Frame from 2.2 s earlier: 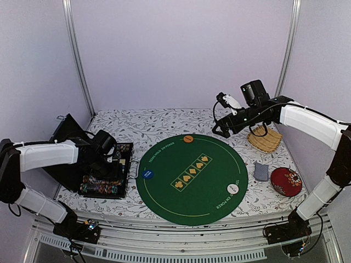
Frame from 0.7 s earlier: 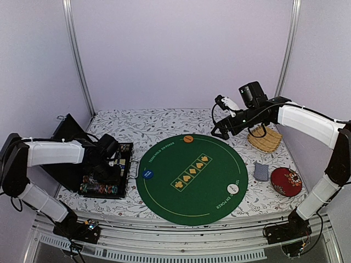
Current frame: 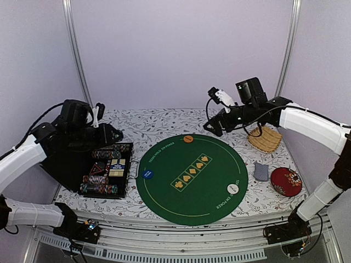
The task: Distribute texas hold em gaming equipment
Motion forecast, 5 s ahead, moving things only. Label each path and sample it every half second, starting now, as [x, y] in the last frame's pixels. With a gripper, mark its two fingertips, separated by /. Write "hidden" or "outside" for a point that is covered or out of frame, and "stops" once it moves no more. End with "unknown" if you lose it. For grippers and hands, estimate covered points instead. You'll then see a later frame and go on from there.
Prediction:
stack of mixed poker chips: [117, 136] [152, 141] [153, 140] [154, 139] [155, 138] hidden hidden hidden hidden [171, 147] hidden
robot's left gripper: [116, 140]/[123, 137] [157, 144]/[161, 142] [158, 142]/[162, 139] [159, 141]/[162, 138] [159, 142]/[162, 140] [159, 143]/[163, 141] [160, 145]/[163, 142] [161, 149]/[165, 144] [155, 150]/[163, 142] [126, 145]/[141, 139] [108, 147]/[126, 144]
robot's right gripper: [203, 129]/[217, 116] [159, 159]/[159, 130] [151, 147]/[152, 133] [152, 147]/[153, 130] [153, 149]/[153, 133] [152, 147]/[153, 135] [154, 149]/[155, 138] [157, 154]/[158, 143] [164, 154]/[165, 143] [169, 153]/[170, 143] [168, 158]/[170, 149]

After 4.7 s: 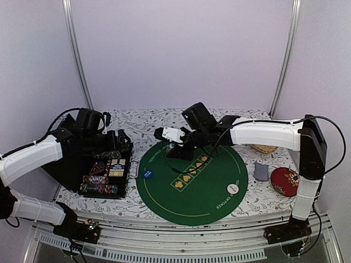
stack of mixed poker chips: [171, 147] hidden hidden hidden hidden hidden hidden [201, 138] stops
robot's left gripper: [112, 146]/[130, 141] [107, 147]/[126, 144] [107, 148]/[126, 145] [107, 149]/[126, 147] [107, 149]/[126, 147] [107, 149]/[126, 147] [107, 149]/[126, 147] [106, 151]/[125, 150] [102, 178]/[117, 177] [102, 186]/[114, 185] [108, 185]/[121, 184]
robot's right gripper: [168, 155]/[170, 146] [171, 151]/[174, 143] [197, 141]/[201, 136] [197, 141]/[202, 137] [197, 141]/[202, 136] [197, 142]/[202, 136] [193, 143]/[203, 130] [186, 118]/[196, 104] [200, 108]/[209, 87] [198, 122]/[208, 103] [198, 123]/[207, 105]

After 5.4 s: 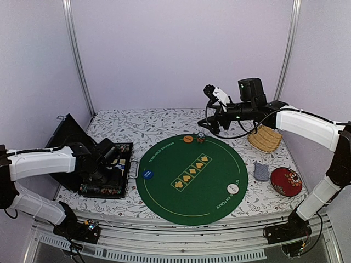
robot's left gripper: [108, 185]/[122, 184] [102, 186]/[118, 185] [104, 182]/[119, 181] [107, 188]/[121, 187] [108, 189]/[122, 188] [108, 188]/[121, 188] [108, 188]/[123, 188] [110, 188]/[121, 188] [109, 188]/[120, 187] [108, 189]/[120, 187] [103, 190]/[114, 187]

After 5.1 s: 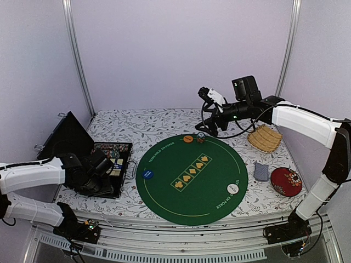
robot's left gripper: [99, 191]/[110, 188] [98, 190]/[109, 187] [99, 189]/[111, 188] [100, 190]/[113, 189] [100, 184]/[113, 184] [100, 182]/[114, 182] [103, 182]/[116, 182] [104, 182]/[117, 182] [102, 181]/[116, 181] [102, 183]/[115, 183] [104, 185]/[115, 185]

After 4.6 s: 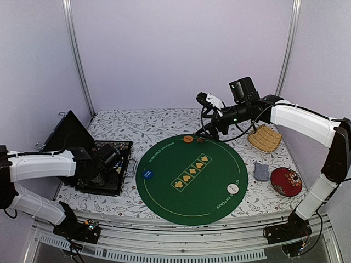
stack of mixed poker chips: hidden hidden hidden [133, 144] [142, 141] [144, 141] [145, 142] [144, 143] [145, 145] [146, 153] [147, 171]
single dark-rimmed poker chip: hidden hidden hidden hidden hidden hidden hidden hidden [134, 196] [125, 211] [117, 224]
robot's left gripper: [102, 183]/[115, 183] [104, 184]/[115, 184] [106, 183]/[114, 183] [121, 146]/[128, 143] [141, 138]/[146, 135] [141, 138]/[146, 134] [141, 139]/[145, 136] [140, 139]/[144, 136] [139, 143]/[145, 137] [126, 144]/[134, 137] [103, 155]/[116, 149]
robot's right gripper: [196, 135]/[202, 117] [196, 135]/[202, 117] [196, 135]/[202, 117] [173, 141]/[177, 117] [144, 149]/[144, 127] [139, 149]/[139, 137] [138, 150]/[138, 133] [138, 148]/[138, 137] [141, 152]/[142, 141] [146, 159]/[146, 149] [148, 182]/[149, 173]

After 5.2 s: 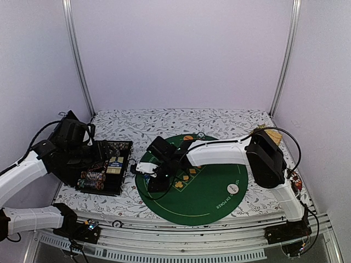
robot's left gripper: [101, 157]/[115, 151] [100, 155]/[115, 150] [100, 155]/[114, 150] [99, 152]/[114, 147] [97, 157]/[117, 154] [98, 155]/[118, 152] [116, 132]/[134, 129] [119, 129]/[138, 129] stops
robot's right gripper: [149, 191]/[151, 183] [146, 192]/[148, 184] [145, 196]/[149, 176] [132, 169]/[136, 143] [183, 112]/[197, 96] [226, 123]/[244, 115] [245, 162]/[265, 161] [251, 169]/[271, 171] [251, 174]/[266, 175] [252, 170]/[262, 171] [244, 169]/[254, 168]

